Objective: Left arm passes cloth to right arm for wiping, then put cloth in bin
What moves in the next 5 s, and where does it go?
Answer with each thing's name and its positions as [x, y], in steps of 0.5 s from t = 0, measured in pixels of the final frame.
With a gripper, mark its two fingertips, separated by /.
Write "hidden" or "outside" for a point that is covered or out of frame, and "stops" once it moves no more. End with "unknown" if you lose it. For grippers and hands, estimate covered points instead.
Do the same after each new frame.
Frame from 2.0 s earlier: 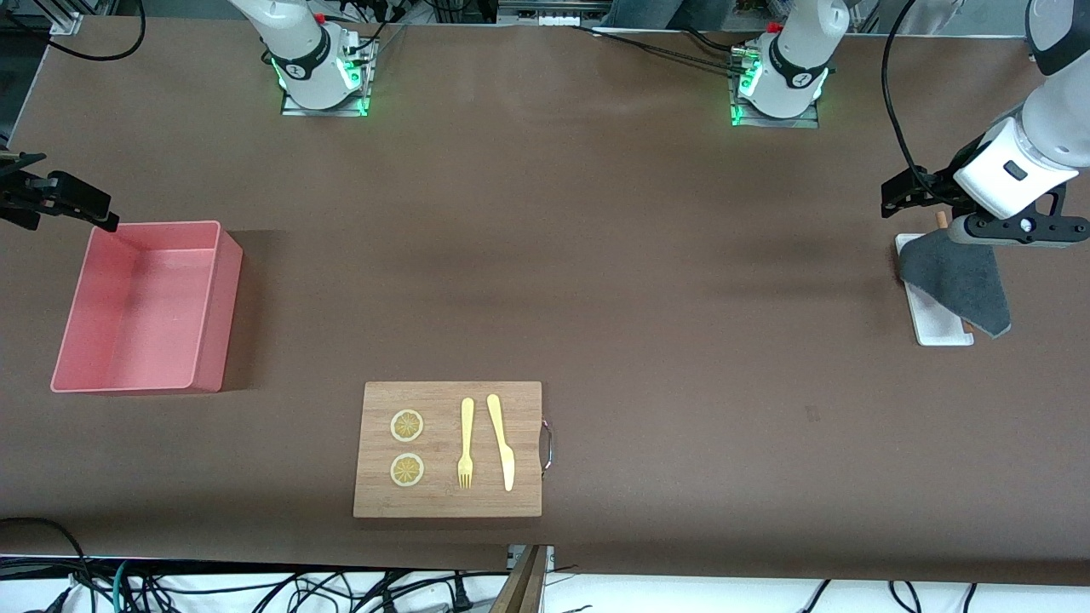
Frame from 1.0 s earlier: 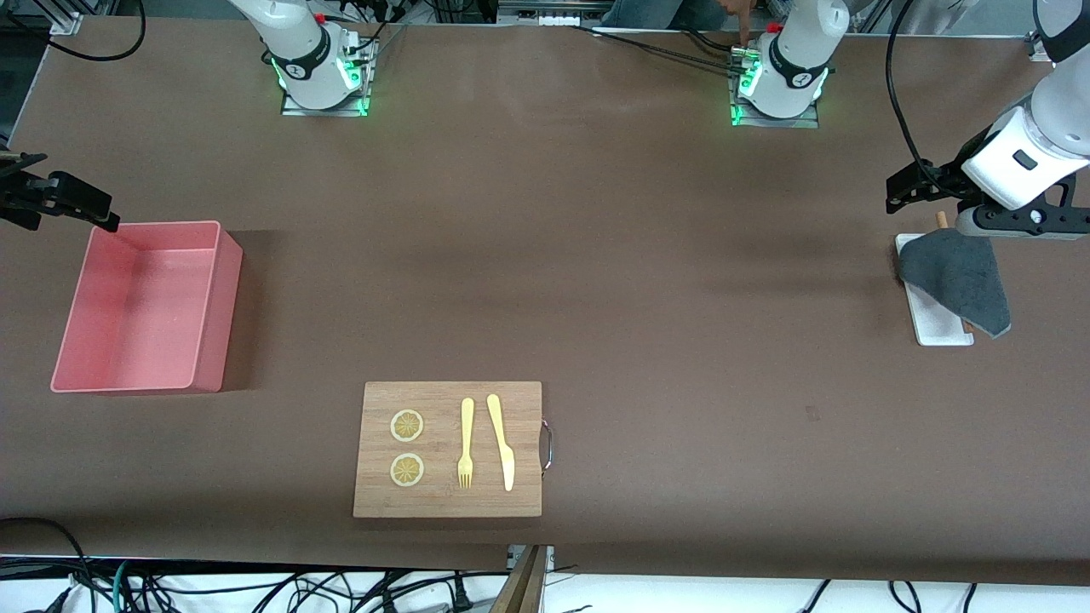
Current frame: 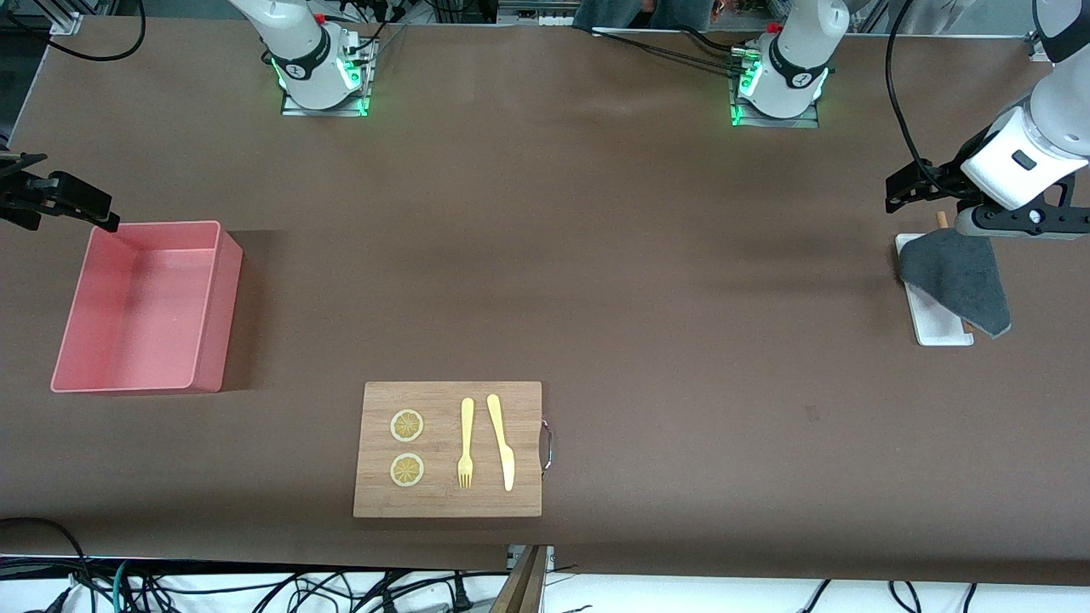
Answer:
robot's left gripper: [890, 206]/[956, 209] [889, 205]/[955, 208] [889, 205]/[955, 208] [905, 218]/[968, 217] [948, 260]/[1006, 259] [994, 287]/[1046, 290] [995, 290]/[1040, 296] [988, 293]/[1021, 298] [989, 293]/[1013, 297] [993, 293]/[1008, 296] [998, 294]/[1005, 296]

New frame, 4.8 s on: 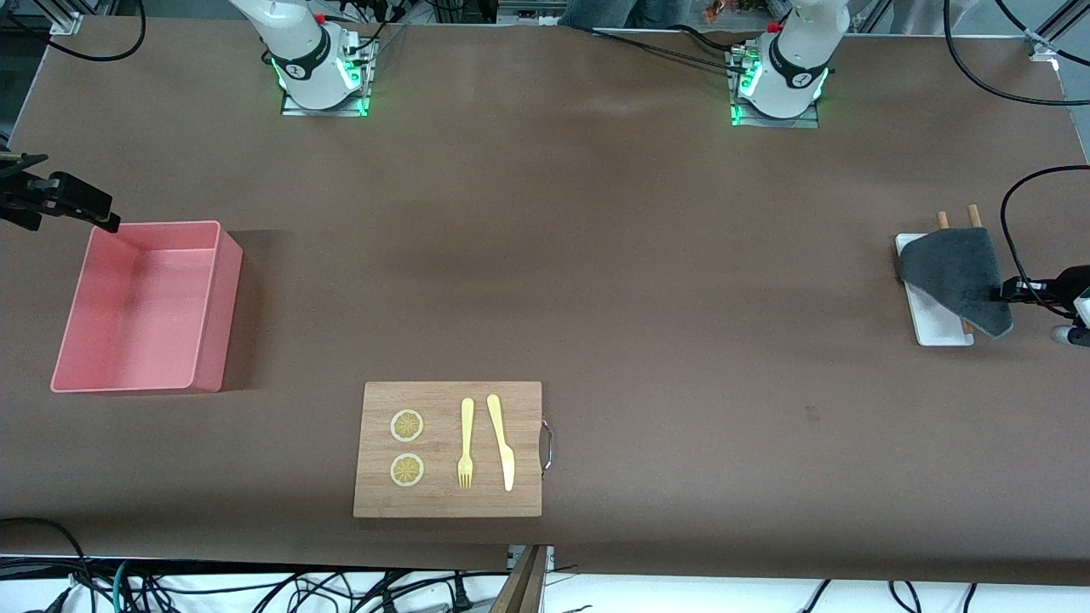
dark grey cloth: [959, 278] [961, 278] [963, 278] [963, 278] [959, 278] [846, 288] [717, 287] [585, 284] [527, 284] [504, 286] [489, 288]
robot's left gripper: [995, 294]/[1004, 296] [1001, 295]/[1004, 296] [1001, 288]/[1002, 288] [1011, 274]/[1012, 274] [998, 271]/[999, 272] [889, 277]/[889, 277] [721, 263]/[722, 263] [578, 266]/[579, 266] [513, 269]/[513, 269] [489, 272]/[489, 271] [469, 265]/[469, 264]
robot's right gripper: [41, 224]/[114, 226] [49, 230]/[121, 232] [63, 239]/[133, 240] [99, 258]/[164, 258] [213, 272]/[271, 283] [316, 292]/[361, 317] [392, 299]/[428, 333] [446, 287]/[476, 327] [456, 286]/[484, 327] [467, 292]/[494, 332] [473, 292]/[499, 332]

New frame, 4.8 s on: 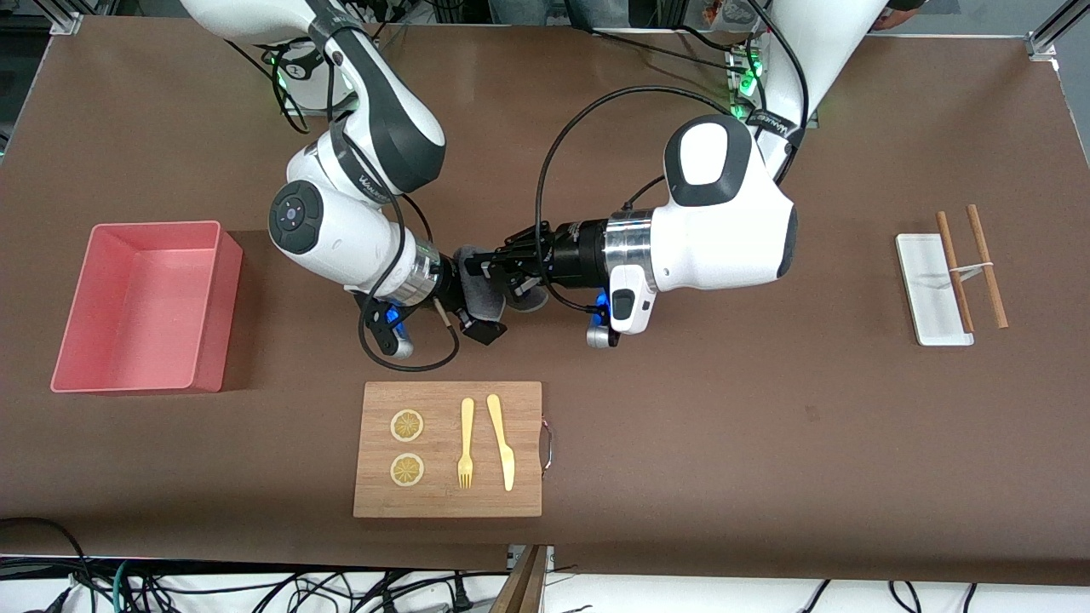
dark grey cloth: [489, 288] [489, 288] [489, 288] [489, 288] [489, 287] [486, 273] [494, 333] [522, 316] [534, 285] [493, 290] [425, 305]
robot's left gripper: [468, 264]/[469, 263] [469, 266]/[470, 265] [469, 266]/[470, 265] [470, 266]/[470, 265] [470, 267]/[470, 265] [475, 288]/[487, 265] [530, 320]/[553, 276] [641, 291]/[677, 254] [772, 251]/[818, 228] [839, 220]/[897, 205] [857, 220]/[921, 213]
robot's right gripper: [473, 291]/[499, 331] [478, 302]/[493, 325] [493, 310]/[493, 311] [492, 310]/[493, 311] [492, 311]/[492, 312] [492, 311]/[492, 312] [492, 311]/[492, 312] [508, 296]/[509, 297] [521, 257]/[522, 257] [466, 275]/[467, 276] [351, 294]/[352, 294]

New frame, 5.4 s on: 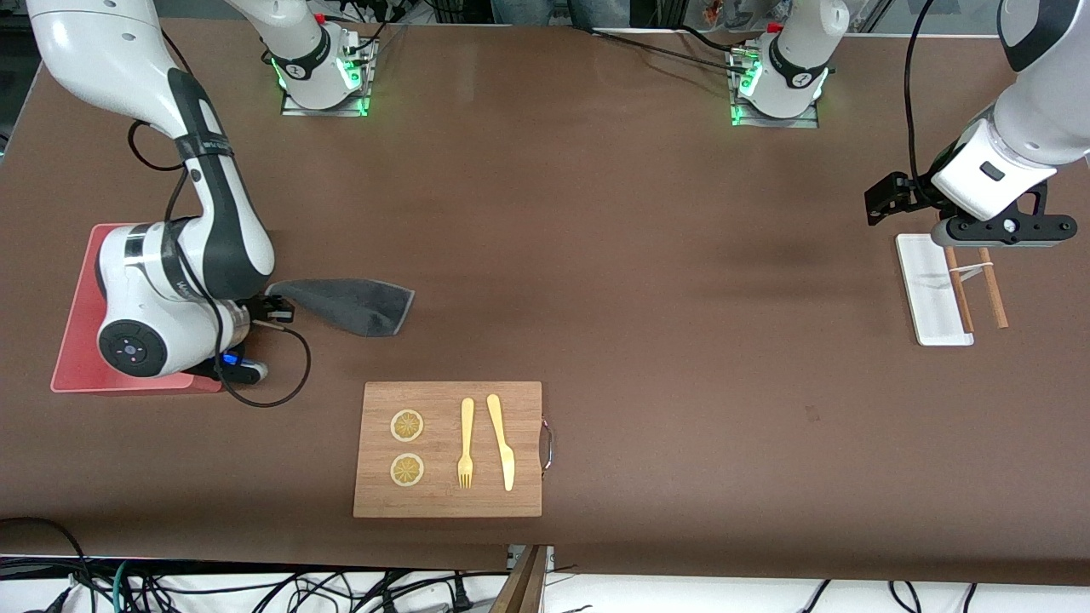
dark grey cloth: [349, 305] [354, 308] [394, 305] [443, 300] [489, 296] [497, 298] [463, 310] [421, 318] [361, 310] [301, 302] [242, 289]
robot's left gripper: [872, 218]/[938, 218] [873, 217]/[940, 219] [873, 217]/[940, 219] [873, 217]/[941, 219] [873, 217]/[940, 219] [873, 217]/[940, 219] [873, 215]/[941, 220] [875, 215]/[942, 220] [877, 215]/[945, 219] [879, 215]/[947, 220] [900, 219]/[969, 220]
robot's right gripper: [273, 299]/[274, 299] [317, 303]/[317, 303] [405, 307]/[406, 307] [484, 300]/[485, 301] [538, 298]/[539, 298] [490, 305]/[491, 306] [414, 317]/[415, 317] [344, 323]/[345, 323] [304, 321]/[305, 322] [278, 310]/[279, 310] [185, 265]/[186, 265]

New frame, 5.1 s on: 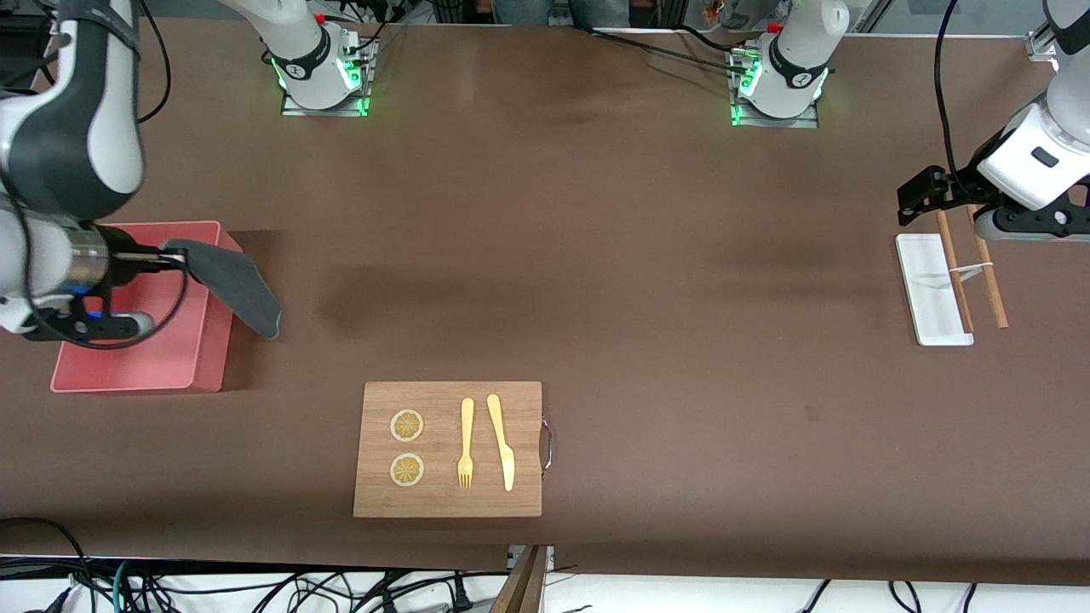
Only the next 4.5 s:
dark grey cloth: [235, 284] [131, 263] [113, 277] [153, 275] [168, 283] stops
robot's left gripper: [902, 219]/[972, 221] [900, 225]/[969, 227] [899, 219]/[968, 221] [921, 219]/[992, 219] [926, 220]/[997, 220] stops
robot's right gripper: [174, 260]/[175, 260] [47, 235]/[48, 235] [42, 249]/[43, 249] [87, 262]/[88, 262] [119, 273]/[119, 273] [92, 282]/[129, 278] [46, 270]/[105, 263] [55, 228]/[124, 226] [12, 194]/[87, 193] [43, 182]/[113, 189]

